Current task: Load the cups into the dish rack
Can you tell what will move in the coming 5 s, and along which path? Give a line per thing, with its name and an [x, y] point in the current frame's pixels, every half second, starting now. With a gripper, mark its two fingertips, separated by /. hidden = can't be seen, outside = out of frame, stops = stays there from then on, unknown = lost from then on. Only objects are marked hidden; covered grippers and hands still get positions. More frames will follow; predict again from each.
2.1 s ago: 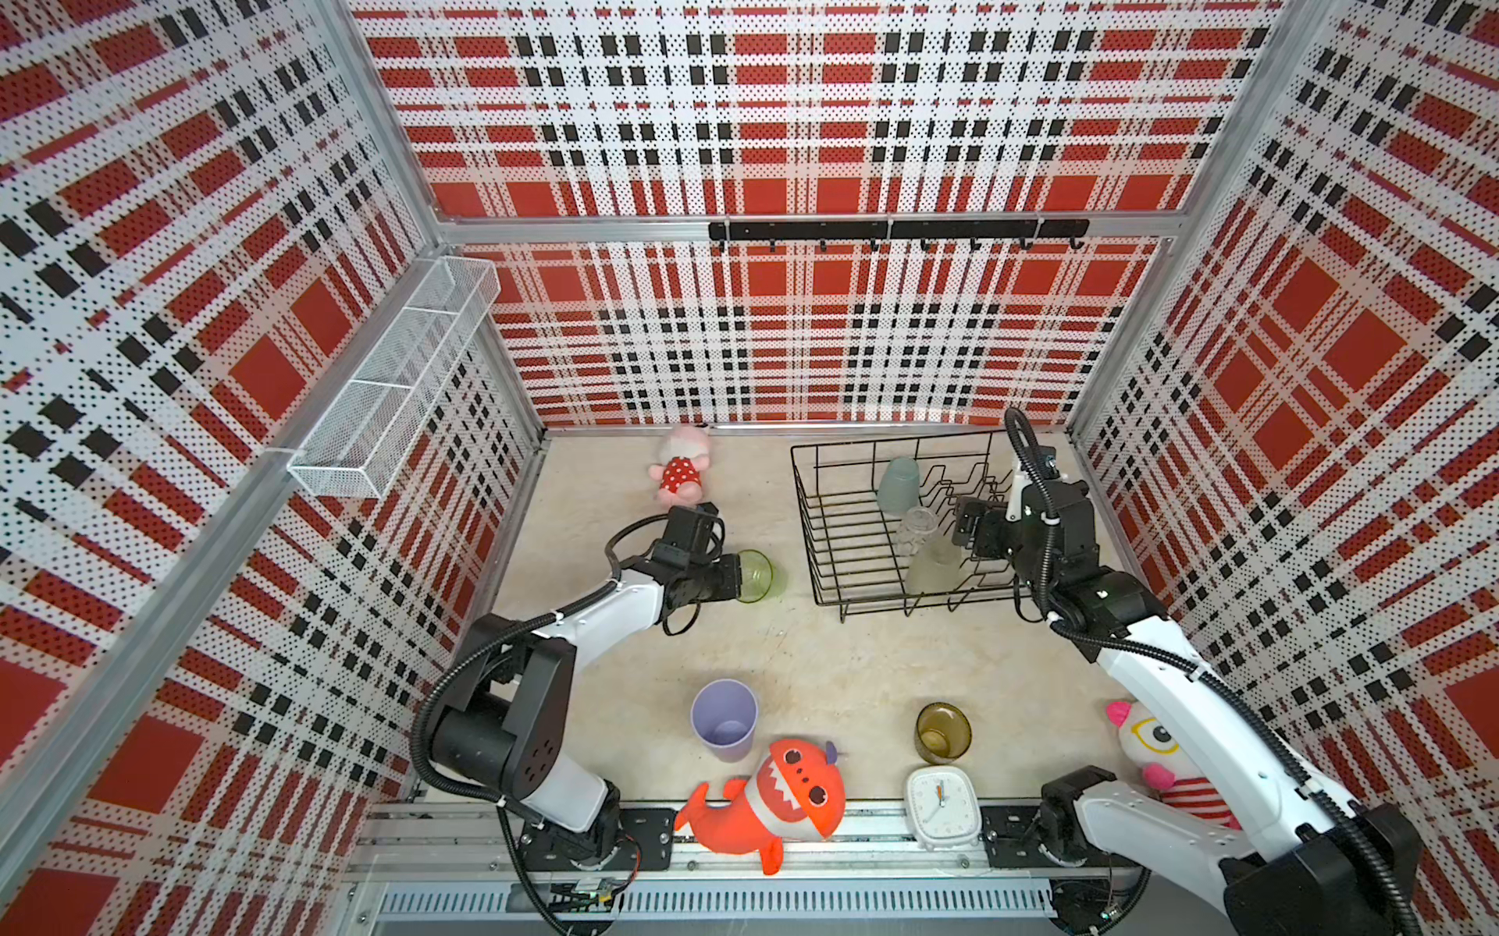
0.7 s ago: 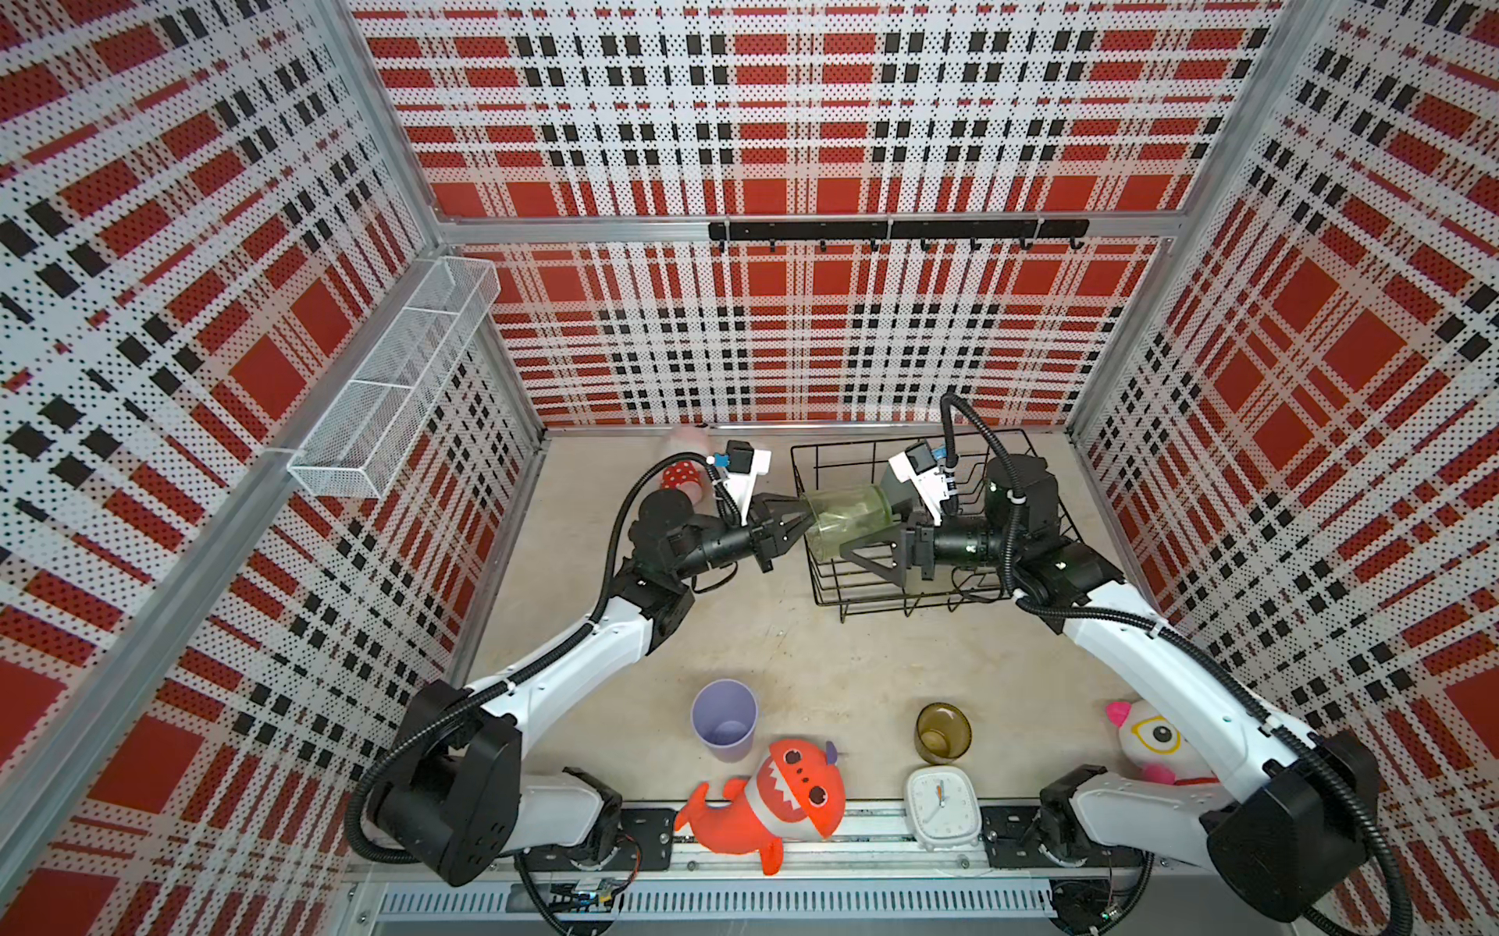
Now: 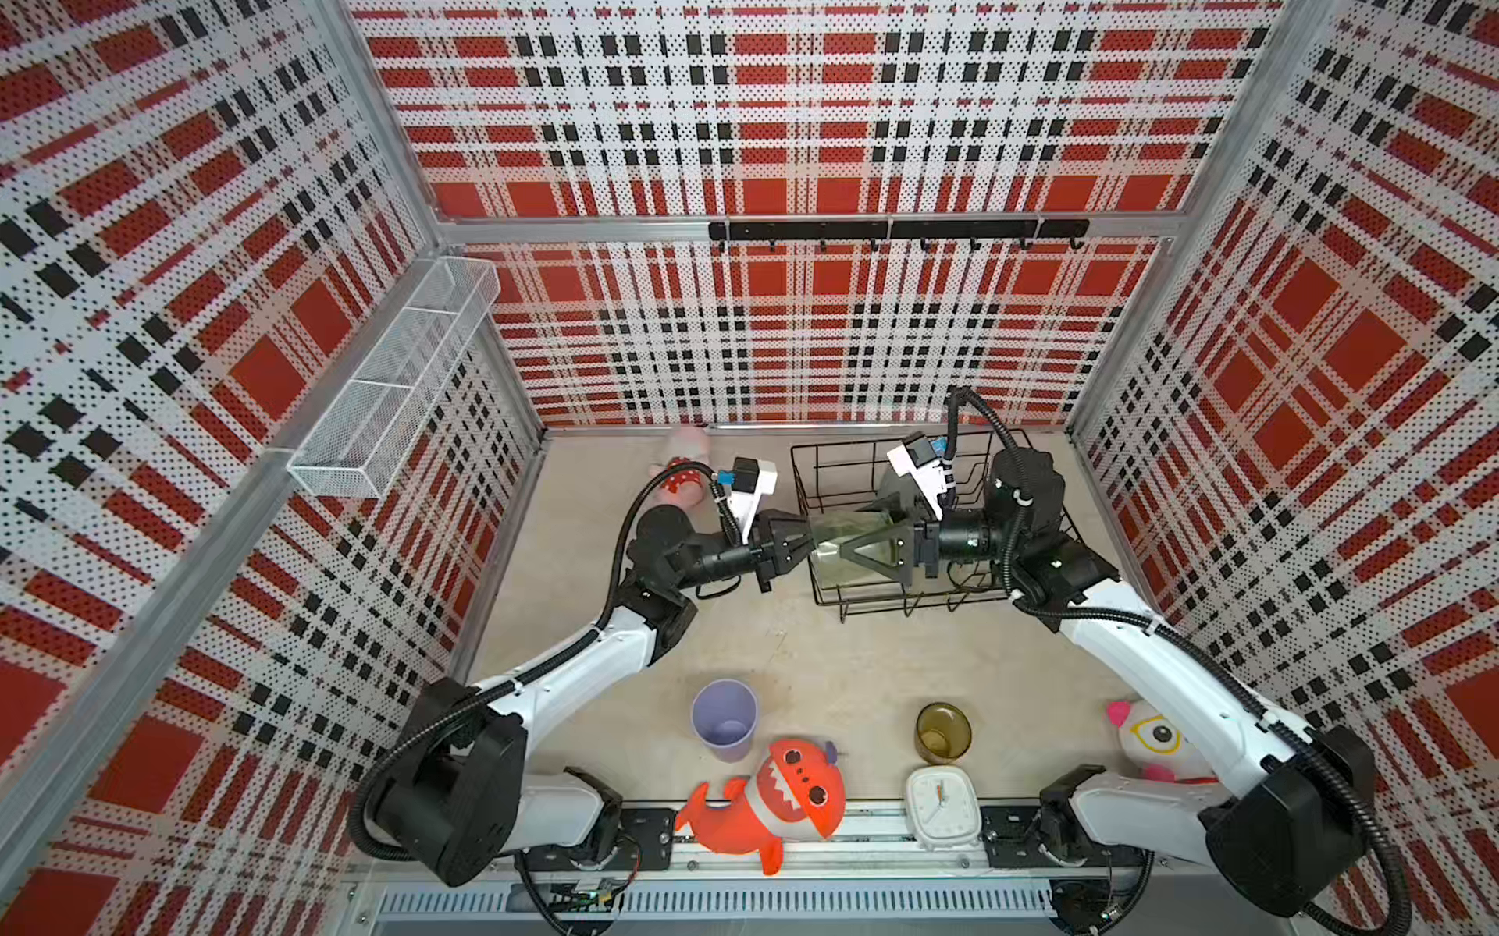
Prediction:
green translucent cup: [848, 550] [847, 550] [846, 550] [855, 526] [858, 505] [851, 500] [846, 493] stops
robot's left gripper: [833, 528]/[834, 530] [832, 525]/[833, 527] [826, 520]/[830, 526] [750, 492]/[769, 507] [669, 498]/[709, 502] [627, 544]/[672, 525] [618, 552]/[664, 530] [626, 561]/[674, 537] [633, 573]/[682, 549] [646, 588]/[696, 565] [633, 585]/[685, 560]
robot's right gripper: [842, 550]/[841, 525] [840, 553]/[838, 529] [838, 553]/[837, 531] [839, 521]/[860, 507] [839, 499]/[878, 487] [840, 501]/[881, 489] [830, 497]/[869, 485] [828, 494]/[866, 483] [828, 495]/[868, 482] [827, 496]/[870, 480] [837, 471]/[889, 454]

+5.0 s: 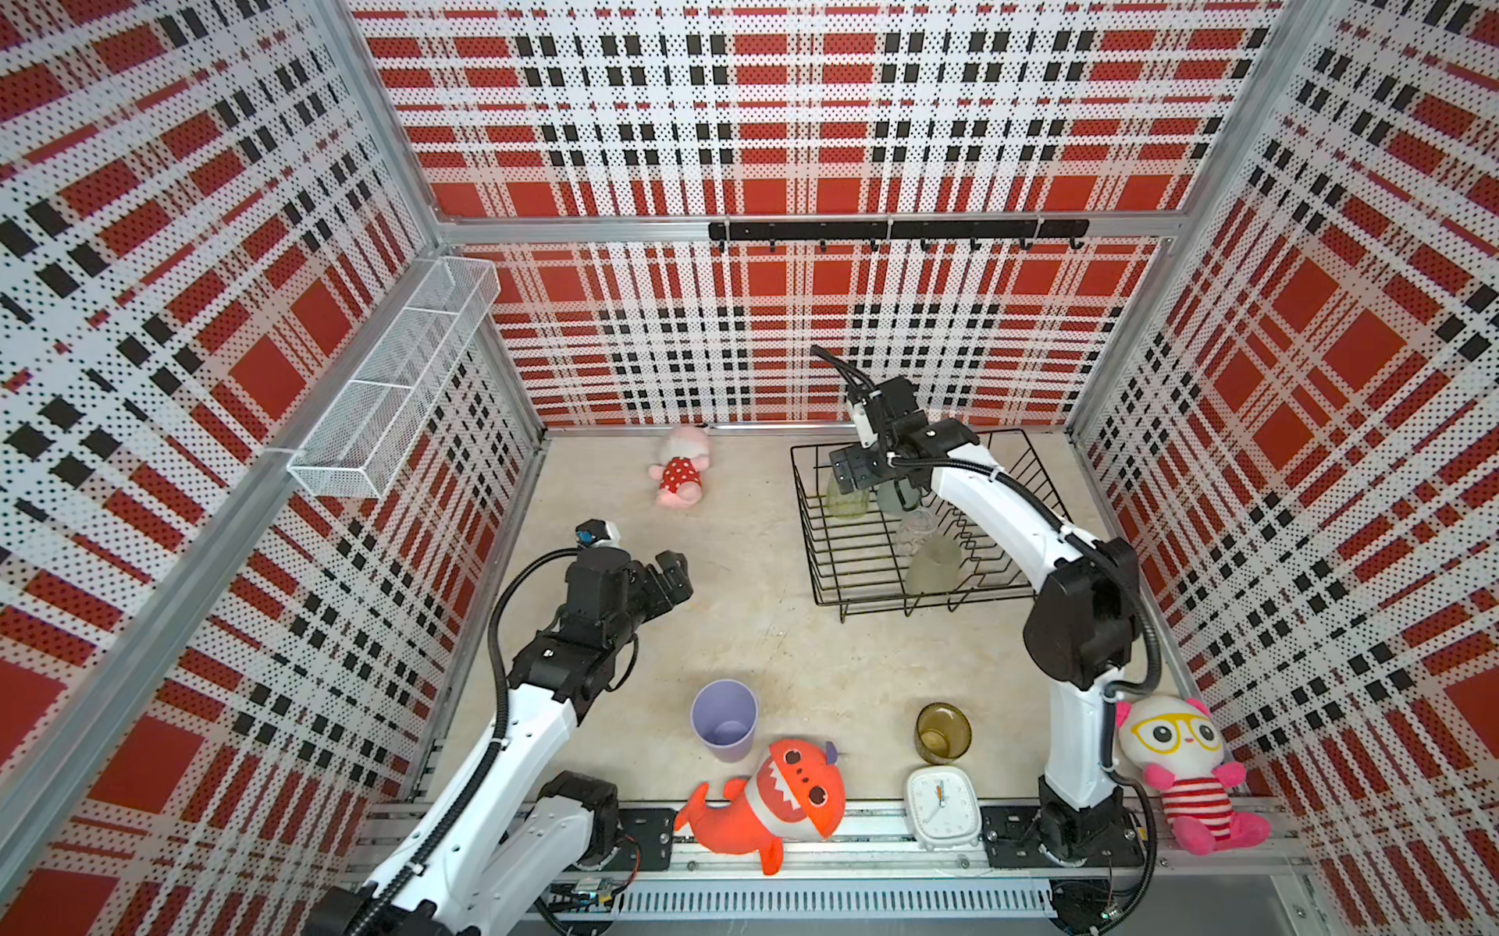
purple cup: [724, 718] [724, 718] [724, 718] [728, 718] [743, 715] [735, 692] [771, 609] [828, 533] [834, 517] [827, 527] [818, 555]
robot's left gripper: [630, 585]/[682, 559] [590, 580]/[640, 546] [585, 577]/[632, 541] [582, 582]/[628, 545] [584, 588]/[630, 551] [591, 581]/[636, 547] [637, 547]/[686, 528] [708, 514]/[745, 499] [781, 524]/[802, 508] [816, 527]/[818, 519] [811, 534]/[804, 527]
robot's right gripper: [838, 471]/[890, 453] [787, 530]/[830, 499] [729, 630]/[762, 591] [725, 694]/[757, 650] [744, 696]/[757, 679] [748, 668]/[751, 665] [795, 576]/[798, 574] [864, 516]/[867, 515] [882, 501]/[886, 498] [868, 512]/[871, 508] [856, 533]/[858, 528]

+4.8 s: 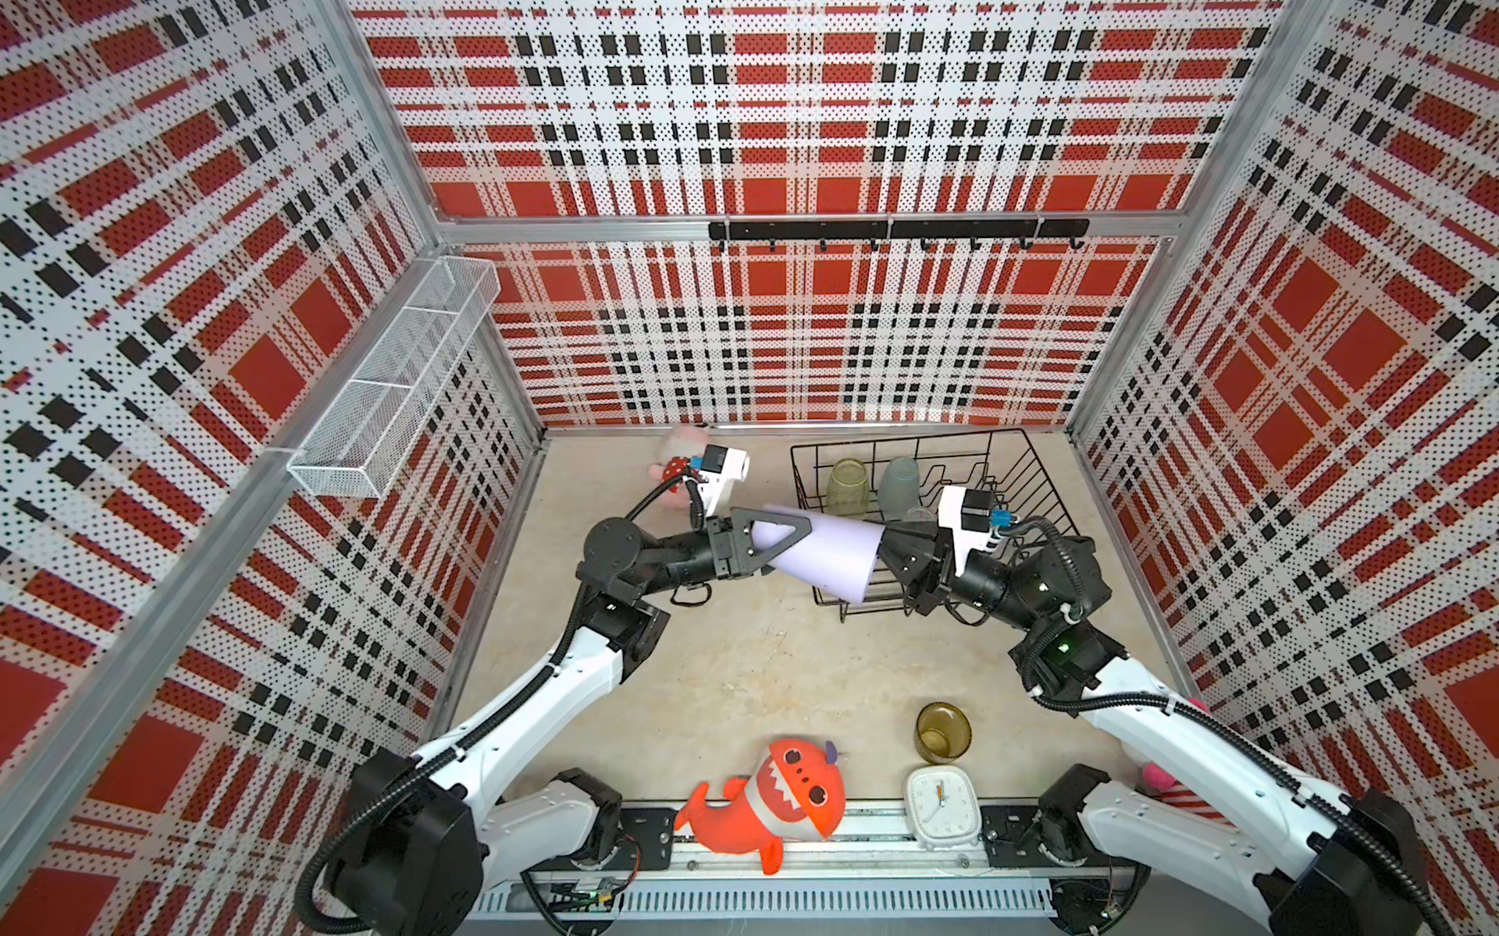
purple cup: [820, 552] [816, 558] [812, 555] [809, 523] [827, 511] [849, 516] [859, 529] stops
robot's left gripper: [815, 531]/[808, 525] [808, 535]/[802, 530] [804, 532]/[799, 526] [786, 518]/[789, 510] [800, 471]/[837, 473] [830, 484]/[871, 500] [847, 499]/[884, 519] [851, 503]/[886, 524] [852, 503]/[890, 525] [847, 493]/[896, 520] [811, 438]/[874, 459]
robot's right gripper: [860, 530]/[862, 525] [856, 532]/[857, 528] [853, 532]/[861, 516] [871, 525]/[905, 494] [957, 499]/[1013, 497] [1004, 513]/[1063, 526] [1000, 520]/[1059, 532] [1002, 522]/[1061, 534] [999, 526]/[1057, 538] [992, 521]/[1049, 532] [980, 491]/[1030, 503]

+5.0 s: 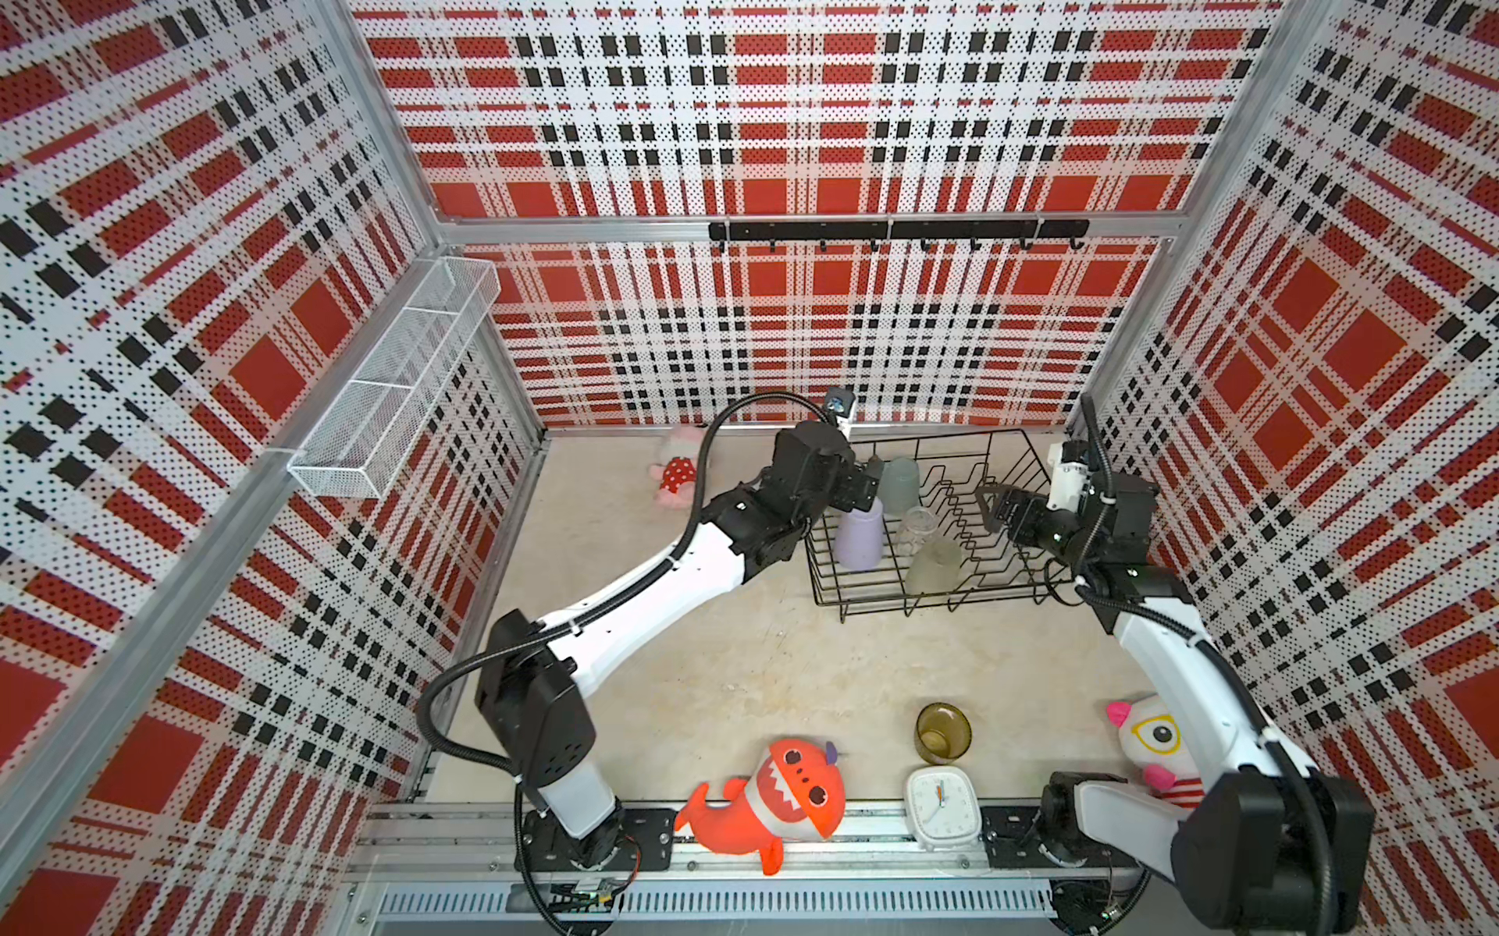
amber translucent cup: [942, 732] [942, 732] [942, 732] [942, 732] [942, 732] [940, 730] [932, 718] [907, 615] [857, 538] stops
robot's left gripper: [811, 438]/[874, 459] [755, 463]/[814, 485] [836, 547]/[875, 602] [914, 620]/[939, 688] [939, 667]/[956, 727] [933, 687]/[943, 718] [929, 694]/[930, 699] [891, 565]/[894, 569] [835, 515]/[838, 518] [839, 513]/[842, 517] [832, 502]/[835, 506]
robot's right gripper: [980, 491]/[1030, 503] [1001, 468]/[1041, 493] [997, 464]/[1035, 492] [994, 469]/[1033, 496] [995, 475]/[1037, 501] [995, 477]/[1038, 503] [994, 481]/[1035, 507] [984, 481]/[1022, 508] [906, 489]/[936, 507] [876, 497]/[891, 514] [854, 517]/[864, 529]

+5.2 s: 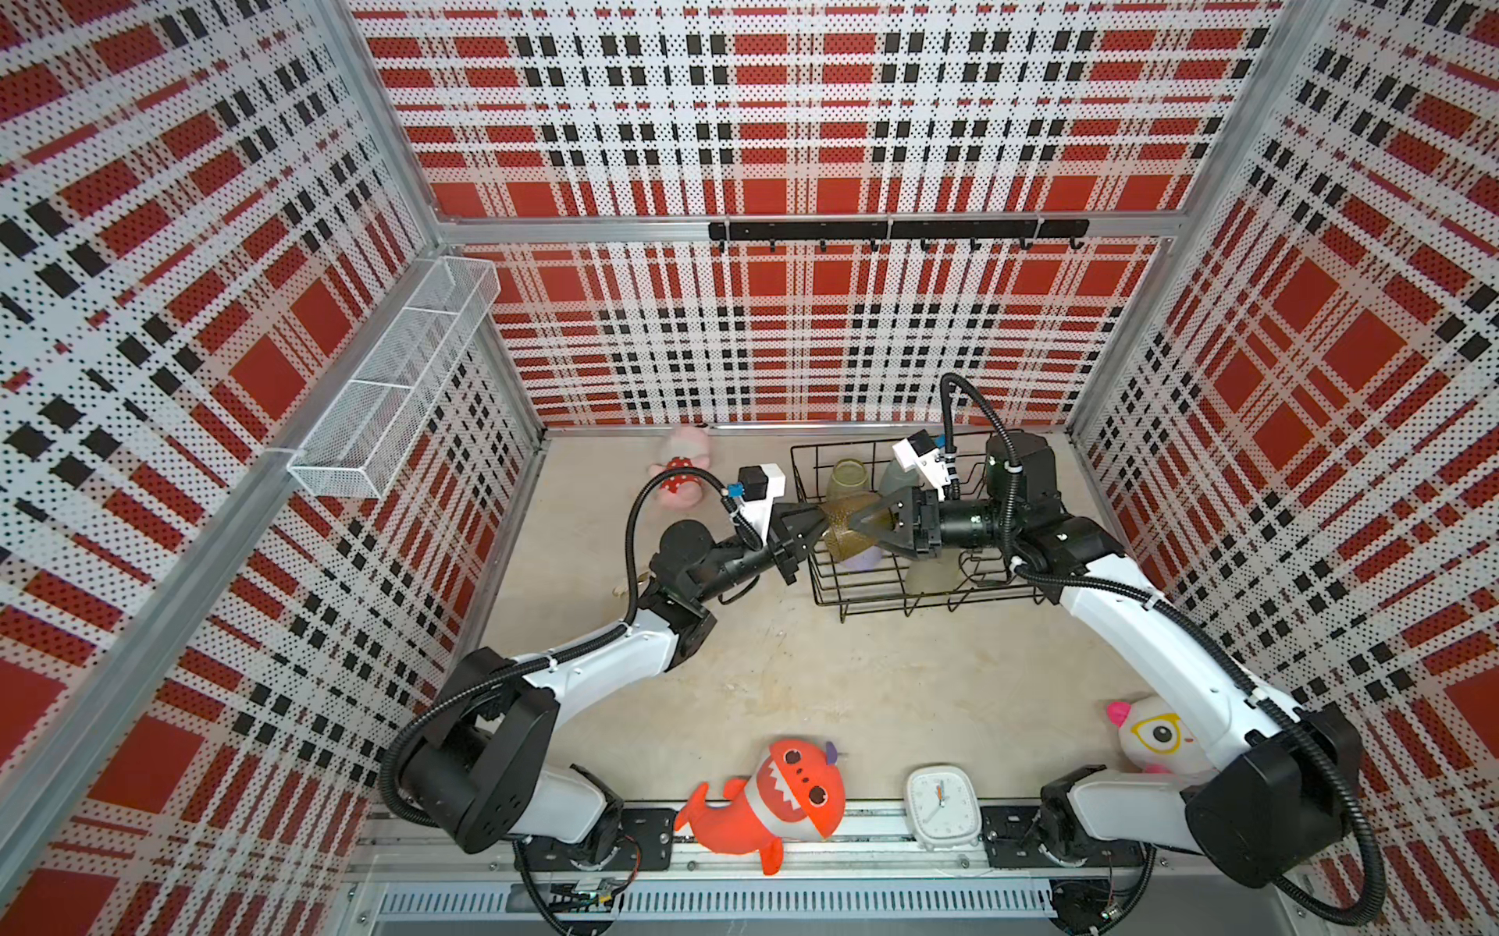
amber translucent cup: [855, 526] [855, 526] [854, 526] [861, 526] [874, 539] [872, 560] [869, 573] [869, 582] stops
robot's left gripper: [836, 507]/[838, 510] [838, 508]/[841, 511] [834, 504]/[842, 515] [800, 489]/[834, 519] [730, 471]/[782, 487] [659, 497]/[712, 487] [652, 503]/[703, 490] stops
robot's right gripper: [849, 524]/[858, 536] [841, 524]/[849, 537] [841, 522]/[847, 533] [846, 518]/[862, 525] [868, 541]/[904, 540] [851, 563]/[891, 554] [852, 571]/[891, 561] [850, 577]/[890, 567] [848, 579]/[895, 566] [853, 551]/[902, 538] [856, 569]/[900, 556]

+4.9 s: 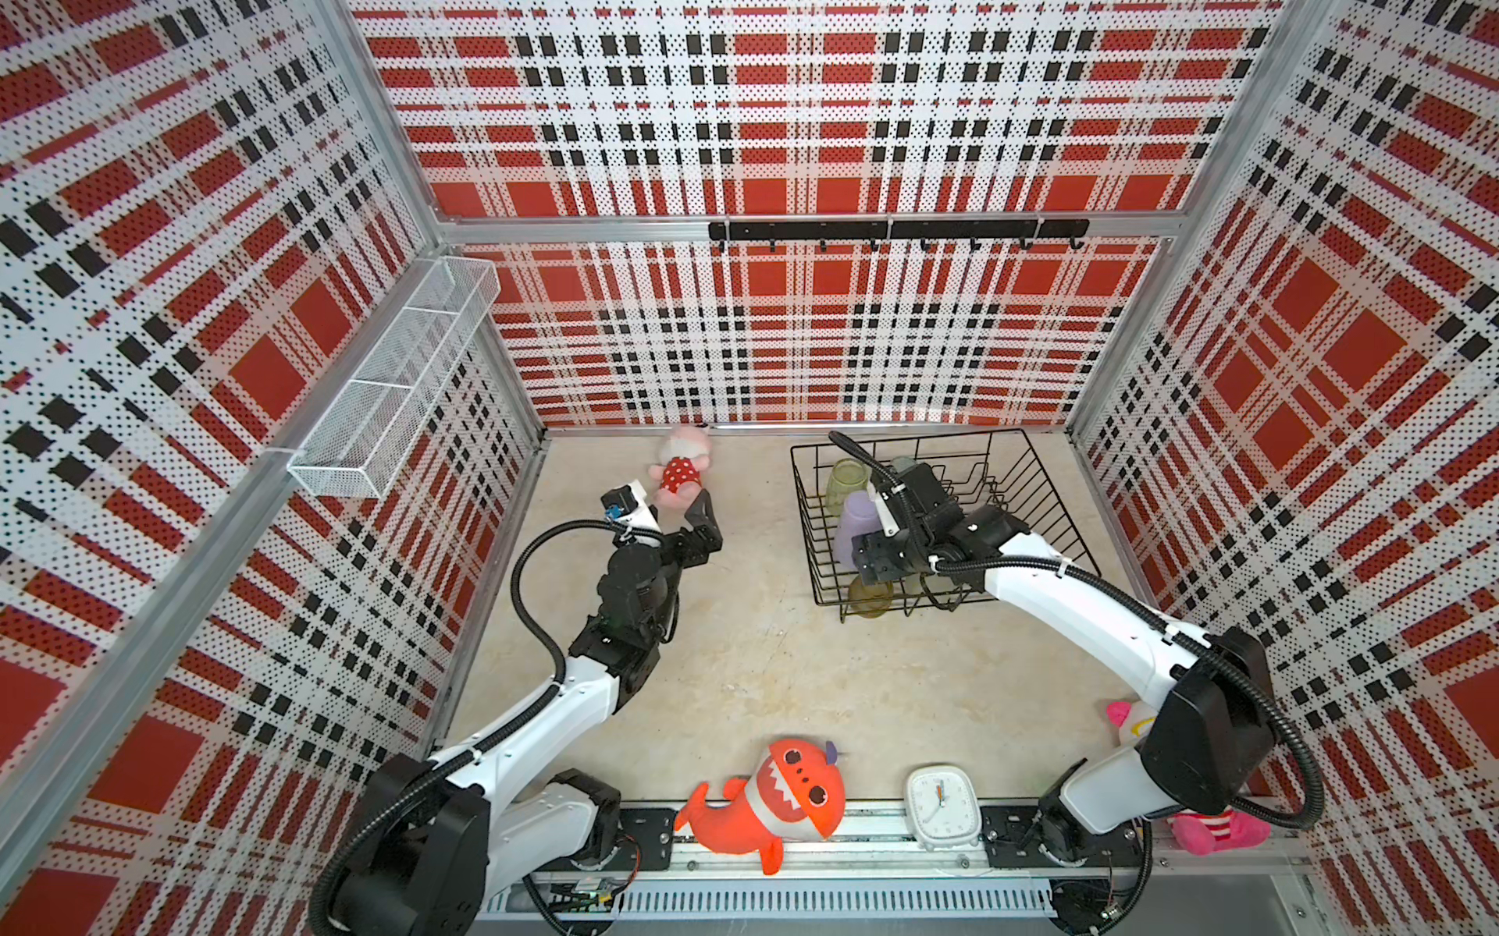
black wire dish rack: [939, 519] [939, 519] [939, 519] [939, 519] [939, 519] [939, 519] [939, 519] [936, 517] [917, 505] [906, 497] [904, 496]
teal translucent cup: [899, 487] [899, 487] [899, 487] [899, 487] [899, 487] [899, 487] [899, 487] [896, 484] [881, 473] [871, 465] [869, 463]
clear cup: hidden hidden [918, 531] [918, 531] [918, 531] [918, 531] [918, 531] [916, 529] [906, 515] [898, 507] [897, 505]
pale yellow frosted cup: [934, 564] [934, 564] [934, 564] [934, 564] [934, 564] [934, 564] [934, 564] [933, 561] [929, 546] stops
robot's left gripper: [654, 508]/[705, 493] [653, 509]/[706, 494] [631, 510]/[691, 495] [618, 516]/[680, 506] [604, 523]/[665, 510] [605, 528]/[665, 515] stops
robot's right gripper: [855, 558]/[903, 546] [860, 569]/[906, 557] [971, 500]/[1040, 507] [1038, 551]/[1100, 573] [1008, 541]/[1054, 570] [996, 533]/[1037, 562] [1006, 560]/[1055, 591] [988, 553]/[1031, 586] [957, 535]/[997, 564] [950, 520]/[992, 543] [976, 537]/[1027, 549]

